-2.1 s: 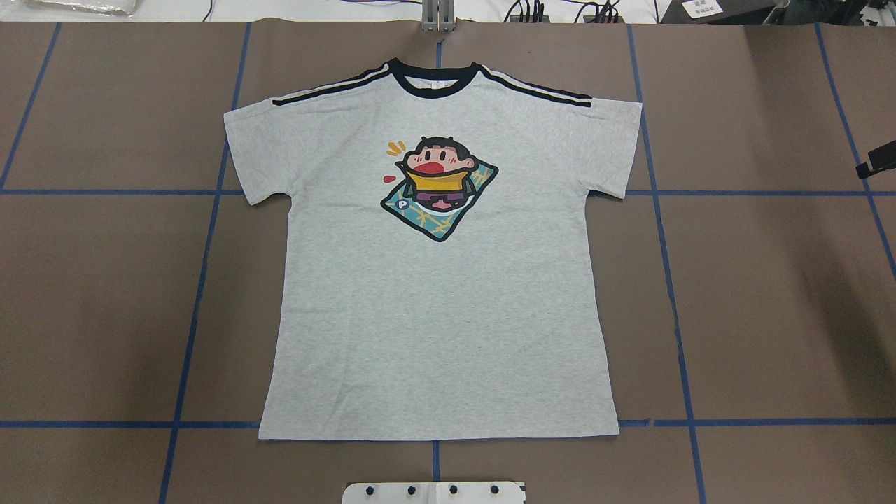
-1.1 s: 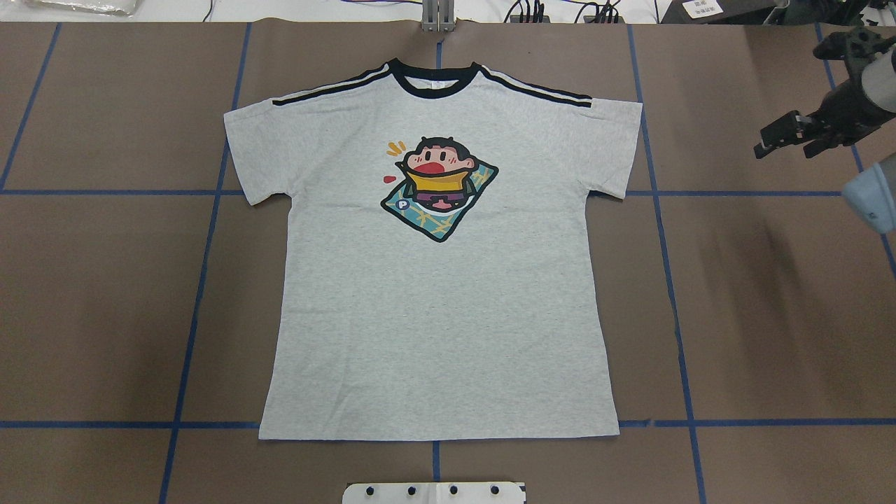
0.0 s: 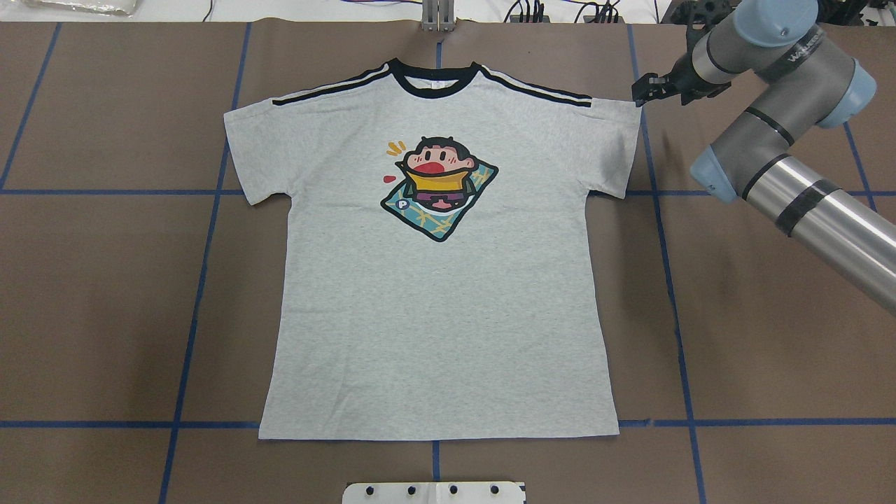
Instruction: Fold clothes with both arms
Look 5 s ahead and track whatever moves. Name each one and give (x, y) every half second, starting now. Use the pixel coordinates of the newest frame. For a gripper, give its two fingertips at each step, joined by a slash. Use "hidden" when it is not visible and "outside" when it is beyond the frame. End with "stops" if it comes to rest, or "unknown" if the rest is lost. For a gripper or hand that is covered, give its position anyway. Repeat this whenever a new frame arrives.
robot's left gripper: outside outside outside outside outside outside outside outside outside outside outside/(43, 137)
robot's right gripper: (639, 103)/(681, 101) (627, 98)/(667, 99) (618, 98)/(651, 101) (625, 104)/(644, 106) (630, 100)/(630, 100) (578, 96)/(579, 96) (516, 108)/(517, 108) (509, 106)/(510, 107) (514, 105)/(515, 105) (497, 95)/(521, 103) (498, 84)/(544, 102)

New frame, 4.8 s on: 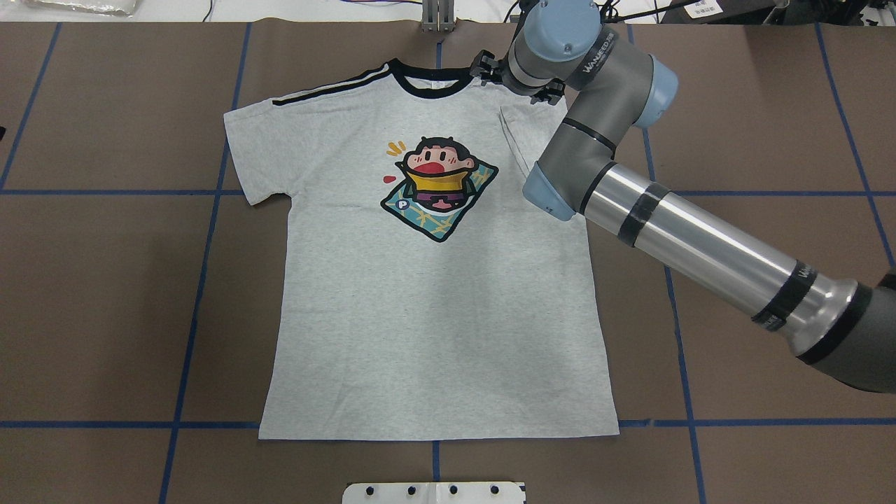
robot's left gripper: outside/(1, 139) (72, 126)/(117, 136) (145, 126)/(189, 126) (207, 135)/(248, 123) (230, 185)/(266, 167) (241, 203)/(273, 185) (243, 204)/(269, 190) (245, 205)/(263, 195) (260, 193)/(260, 193) (300, 156)/(300, 156) (342, 156)/(342, 156)
robot's right gripper: (488, 84)/(531, 99) (531, 92)/(578, 111) (580, 117)/(628, 138) (593, 127)/(641, 147) (595, 129)/(644, 146) (596, 129)/(645, 146) (596, 128)/(644, 146) (595, 127)/(643, 145) (594, 127)/(643, 144) (600, 124)/(648, 142) (609, 129)/(657, 147)

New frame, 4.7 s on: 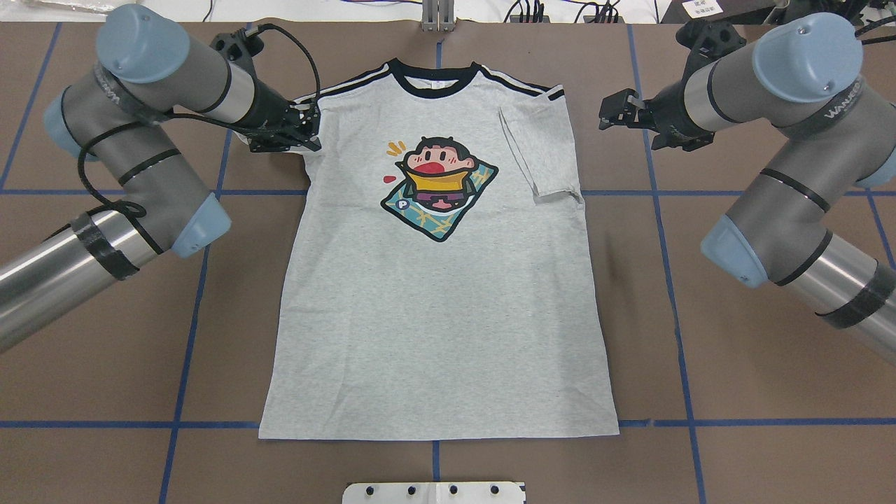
robot's left gripper: (317, 147)/(317, 147) (348, 162)/(348, 162) (346, 168)/(352, 165) (283, 142)/(313, 134) (255, 145)/(280, 137) (246, 164)/(268, 154) (245, 167)/(267, 158) (251, 165)/(269, 157) (260, 153)/(263, 152) (263, 121)/(263, 121) (293, 82)/(294, 81)

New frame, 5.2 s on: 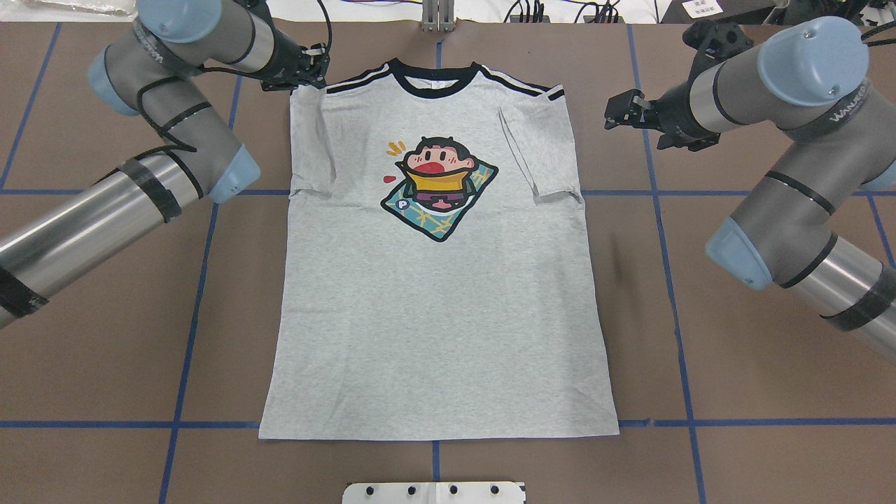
robot's left gripper: (321, 84)/(321, 84) (339, 90)/(339, 90) (335, 87)/(355, 79) (315, 113)/(352, 96) (276, 153)/(314, 136) (258, 190)/(297, 167) (255, 195)/(295, 169) stops
robot's right gripper: (609, 125)/(657, 143) (609, 126)/(658, 145) (609, 127)/(657, 146) (600, 139)/(648, 165) (599, 235)/(650, 267) (610, 327)/(660, 362) (598, 380)/(644, 416) (591, 400)/(635, 435) (585, 407)/(626, 439) (595, 413)/(618, 432) (604, 424)/(606, 425)

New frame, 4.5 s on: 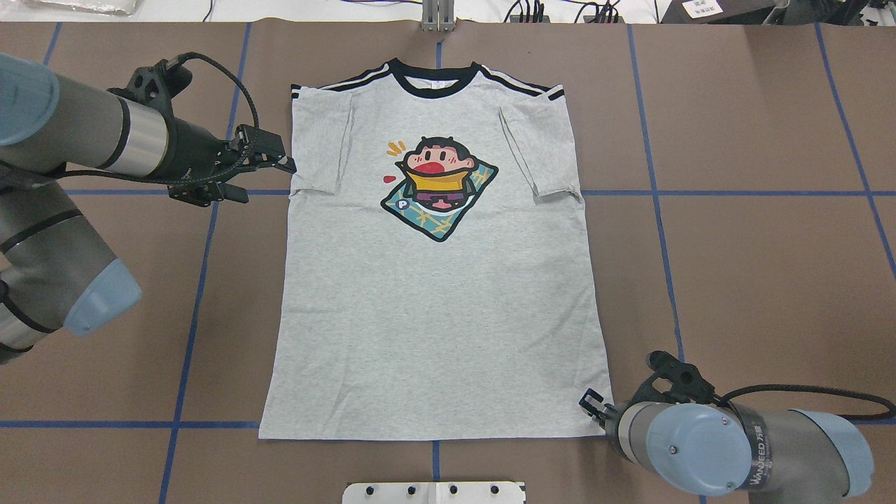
robot's left gripper: (250, 196)/(294, 169) (251, 197)/(294, 170) (282, 272)/(327, 246) (263, 312)/(303, 289) (241, 367)/(289, 344) (240, 417)/(287, 396) (250, 448)/(288, 430) (259, 446)/(281, 435) (256, 442)/(280, 431) (258, 435)/(273, 428) (270, 432)/(272, 432)
robot's right gripper: (596, 414)/(617, 431) (604, 424)/(606, 426) (598, 425)/(600, 427) (598, 424)/(600, 426) (597, 425)/(599, 427) (596, 429)/(598, 430) (595, 425)/(597, 427) stops

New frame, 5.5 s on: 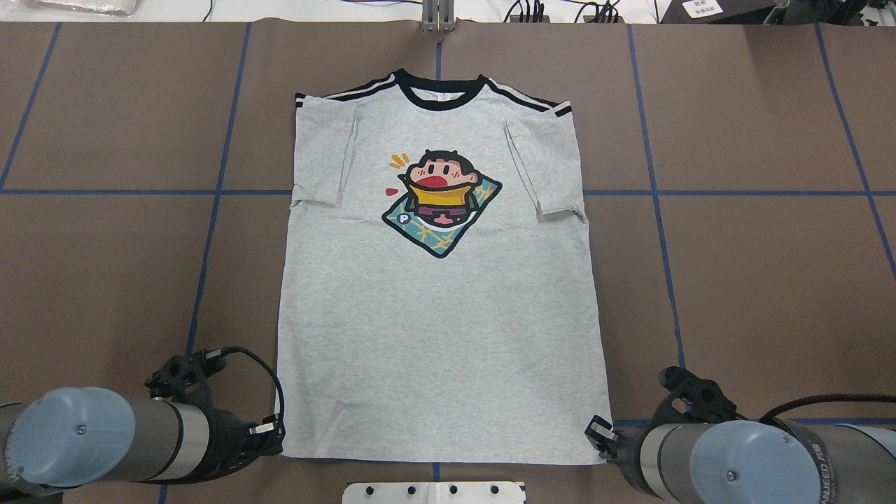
grey cartoon-print T-shirt: (441, 276) (445, 286) (445, 279) (444, 236) (445, 210) (446, 190) (444, 187) stops
robot's left gripper: (279, 446)/(280, 445) (276, 456)/(277, 455) (264, 403)/(266, 403) (293, 279)/(294, 278) (283, 177)/(284, 177) (294, 139)/(295, 138) (287, 117)/(288, 117) (288, 116)/(289, 116) (286, 111)/(296, 108) (274, 101)/(292, 94) (272, 103)/(289, 96)
robot's right gripper: (605, 451)/(607, 453) (616, 462)/(618, 464) (630, 420)/(632, 422) (608, 314)/(610, 316) (610, 200)/(612, 201) (596, 130)/(598, 131) (580, 106)/(582, 107) (582, 108)/(584, 109) (580, 106)/(588, 111) (566, 83)/(606, 106) (571, 142)/(610, 175)

